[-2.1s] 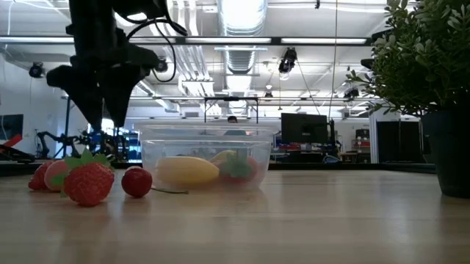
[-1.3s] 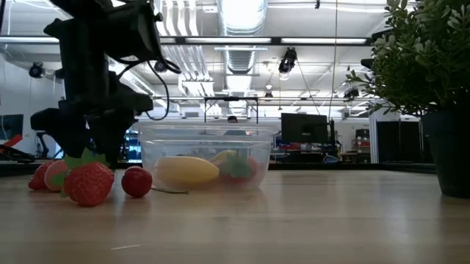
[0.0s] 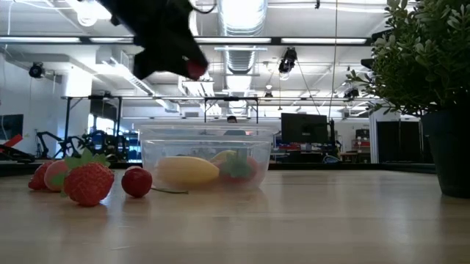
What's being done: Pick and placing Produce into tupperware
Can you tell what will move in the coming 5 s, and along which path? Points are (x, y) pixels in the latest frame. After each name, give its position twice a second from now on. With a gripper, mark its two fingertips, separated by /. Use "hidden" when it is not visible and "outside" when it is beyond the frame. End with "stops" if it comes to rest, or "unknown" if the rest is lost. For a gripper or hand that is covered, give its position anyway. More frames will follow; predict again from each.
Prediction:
small red fruit: (195, 69) (216, 155) (220, 169) stops
red strawberry: (132, 175) (132, 175) (132, 175) (132, 175) (132, 175) (132, 175) (132, 175) (132, 175) (132, 175) (138, 155) (147, 121)
robot's left gripper: (199, 71)/(204, 62) (202, 88)/(213, 68) (126, 105)/(109, 86) (109, 110)/(86, 103) (117, 138)/(101, 139) (135, 135)/(122, 135) (136, 145)/(124, 147) (144, 155)/(135, 156) (149, 178)/(139, 185) (146, 179)/(140, 182) (138, 171)/(136, 171)

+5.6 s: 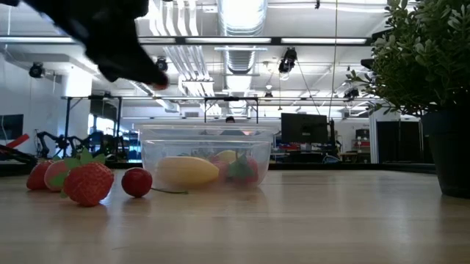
red strawberry: (158, 81) (180, 122) (201, 163) stops
dark red cherry with stem: (137, 182) (137, 182) (137, 182) (137, 182) (137, 182) (137, 182) (137, 182) (137, 182) (151, 133) (172, 83) (198, 118)
bumpy red berry with leaves: (88, 181) (88, 181) (88, 181) (88, 181) (88, 181) (88, 181) (88, 181) (88, 181) (82, 182) (78, 182) (78, 182)
robot's left gripper: (166, 79)/(166, 77) (183, 88)/(190, 79) (95, 106)/(66, 93) (98, 121)/(82, 96) (133, 152)/(133, 144) (137, 151)/(148, 143) (132, 182)/(143, 184) (139, 185)/(151, 188) (130, 187)/(133, 187) (173, 78)/(176, 74) (190, 104)/(199, 97)

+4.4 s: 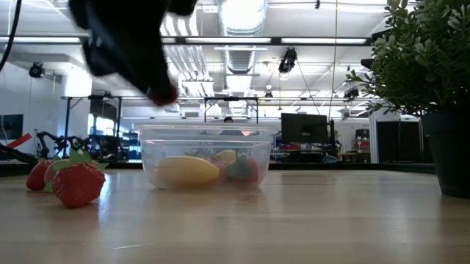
dark red cherry with stem: (163, 93) (195, 99) (203, 155) stops
bumpy red berry with leaves: (78, 182) (78, 182) (78, 182) (78, 182) (78, 182) (78, 182) (90, 161) (127, 156) (171, 156) (214, 156) (222, 155)
robot's left gripper: (166, 104)/(168, 100) (194, 97)/(201, 92) (124, 100)/(156, 81) (11, 138)/(76, 120) (56, 165)/(115, 146) (55, 199)/(112, 184) (75, 189)/(105, 181) (161, 80)/(177, 70) (193, 103)/(216, 90) (87, 121)/(117, 113) (39, 154)/(75, 151)

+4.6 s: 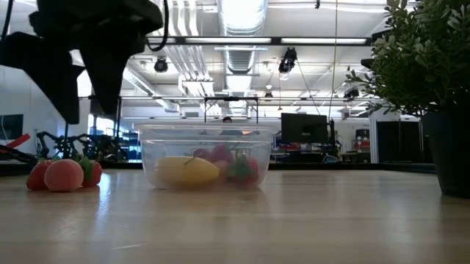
pink peach: (63, 176) (69, 176) (75, 176) (80, 171) (93, 151) (189, 87) (231, 157) stops
robot's left gripper: (79, 122)/(110, 113) (45, 161)/(82, 157) (66, 178)/(102, 173) (76, 177)/(99, 174) (89, 155)/(110, 149) (183, 87)/(198, 76) (180, 103)/(205, 85) (113, 108)/(117, 92) (97, 123)/(88, 121) (92, 140)/(77, 139) (105, 157)/(97, 157)

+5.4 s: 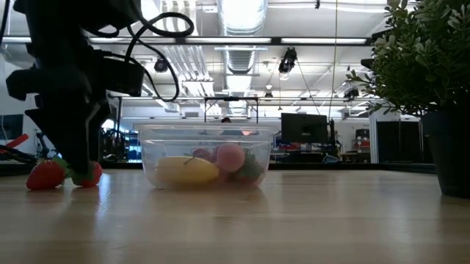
red strawberry: (86, 173) (86, 173) (126, 127) (181, 91) (189, 142) (186, 155) stops
red strawberry: (48, 175) (48, 175) (48, 175) (48, 175) (48, 175) (48, 175) (47, 175) (46, 175) (45, 175) (93, 168) (153, 158)
robot's left gripper: (99, 165)/(90, 170) (101, 174)/(93, 182) (107, 164)/(104, 167) (188, 87)/(188, 86) (204, 110)/(214, 104) (114, 117)/(111, 116) (42, 143)/(67, 145) (30, 169)/(58, 172) (40, 182)/(61, 183) (128, 118)/(143, 111) (209, 100)/(222, 90)

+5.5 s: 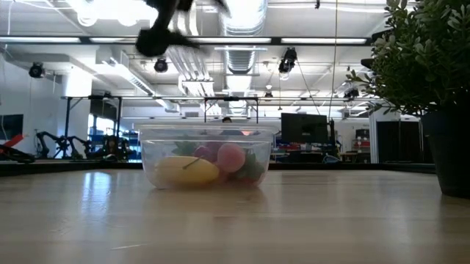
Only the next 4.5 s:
robot's left gripper: (209, 49)/(228, 14) outside outside (119, 38)/(98, 10) (124, 77)/(113, 55) (125, 88)/(116, 68) (126, 95)/(117, 76) stops

